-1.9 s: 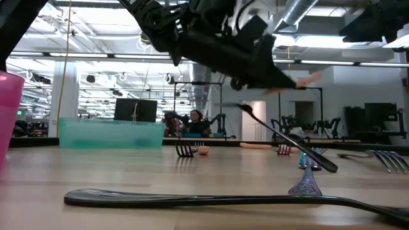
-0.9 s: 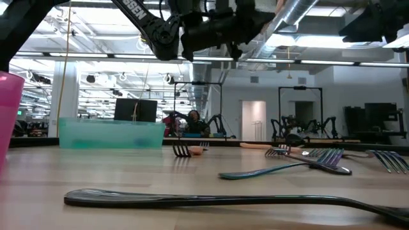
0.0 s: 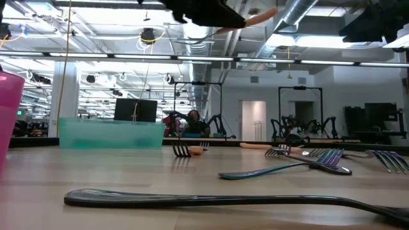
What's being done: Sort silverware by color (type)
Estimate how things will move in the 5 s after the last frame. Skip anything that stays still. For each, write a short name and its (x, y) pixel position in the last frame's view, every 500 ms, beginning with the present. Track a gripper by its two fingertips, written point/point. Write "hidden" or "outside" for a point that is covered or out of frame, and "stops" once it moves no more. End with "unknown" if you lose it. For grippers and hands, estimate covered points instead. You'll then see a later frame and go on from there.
peach-handled fork: (233, 27) (193, 52) (116, 70) hidden hidden hidden hidden hidden hidden hidden hidden
robot's left gripper: (245, 27)/(244, 27) (200, 69)/(197, 70) (115, 71)/(110, 71) (51, 38)/(43, 37) outside outside outside outside outside outside outside

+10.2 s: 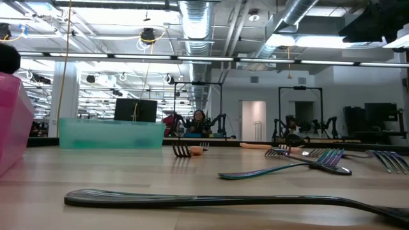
robot's left gripper: outside outside outside (1, 79)/outside (130, 58)/(133, 57) (189, 75)/(194, 73) (236, 99)/(241, 95) (271, 95)/(278, 92) (331, 103)/(338, 101) (346, 86)/(353, 85) (260, 8)/(258, 3)

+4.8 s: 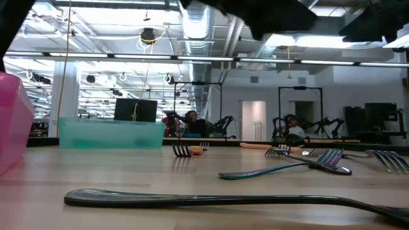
dark iridescent fork: (309, 162) (309, 162) (309, 162) (309, 162) (309, 162) (309, 162) (309, 162) (309, 162) (307, 162) (291, 162) (289, 162)
iridescent fork: (285, 166) (285, 166) (285, 166) (285, 166) (285, 166) (285, 166) (285, 166) (285, 166) (283, 166) (263, 167) (259, 167)
iridescent fork: (376, 158) (376, 158) (376, 158) (376, 158) (376, 158) (376, 158) (369, 158) (352, 157) (344, 155) (303, 107) (263, 54)
robot's left gripper: (314, 29)/(317, 23) (196, 3)/outside (164, 19)/(165, 14) (163, 25)/(164, 20) (159, 33)/(159, 29) (158, 35)/(158, 30) (158, 35)/(158, 30) (158, 35)/(158, 30) (158, 35)/(158, 30) (158, 35)/(158, 30) (167, 16)/(168, 10)
robot's right gripper: (338, 33)/(342, 40) (336, 33)/(341, 42) (315, 69)/(324, 73) (315, 107)/(330, 114) (330, 108)/(313, 110) (377, 151)/(342, 147) (368, 162)/(345, 158) (364, 159)/(351, 157) (358, 157)/(356, 157) (324, 123)/(322, 123) (235, 15)/(234, 16)

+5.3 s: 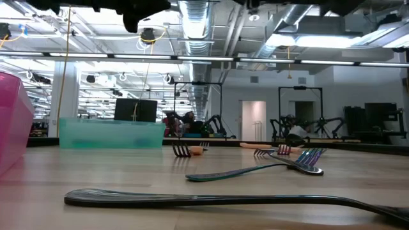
iridescent fork: hidden (181, 14) (173, 26) (180, 15) (191, 22) (187, 21) (184, 20) (183, 21) (183, 22) (183, 23) (182, 29)
robot's left gripper: (172, 6)/outside (172, 10)/(172, 1) (183, 17)/(181, 7) (181, 28)/(180, 18) (181, 22)/(178, 11) (181, 9)/outside (186, 10)/outside (186, 4)/outside (186, 9)/outside (190, 12)/(188, 1) (189, 8)/(189, 7)
robot's right gripper: outside (186, 0)/(186, 1) (175, 13)/(175, 14) outside (191, 13)/(191, 14) (186, 17)/(187, 17) (184, 12)/(184, 13) (184, 13)/(184, 14) (183, 12)/(184, 13) (183, 13)/(184, 14) (183, 15)/(184, 16)

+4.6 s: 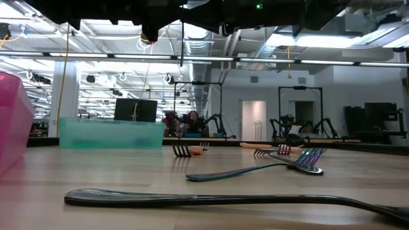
iridescent fork: (183, 23) (181, 31) (180, 39) (178, 47) (159, 67) (139, 90) (126, 107) (117, 117) (109, 128) (107, 136) (108, 140)
robot's left gripper: (189, 13)/(188, 4) (189, 8)/(189, 8) (189, 14)/(189, 14) (183, 43)/(183, 43) (164, 75)/(164, 75) (141, 85)/(141, 85) (128, 117)/(128, 117) (114, 120)/(114, 120) (108, 122)/(108, 122) (103, 136)/(103, 136) (106, 142)/(106, 142)
robot's right gripper: (183, 15)/(184, 15) (184, 16)/(184, 17) (185, 33)/(187, 36) (189, 54)/(192, 58) (192, 60)/(194, 63) (194, 65)/(196, 69) (195, 67)/(196, 70) (197, 72)/(198, 75) (197, 72)/(198, 74) (197, 74)/(199, 76) (198, 75)/(200, 77)

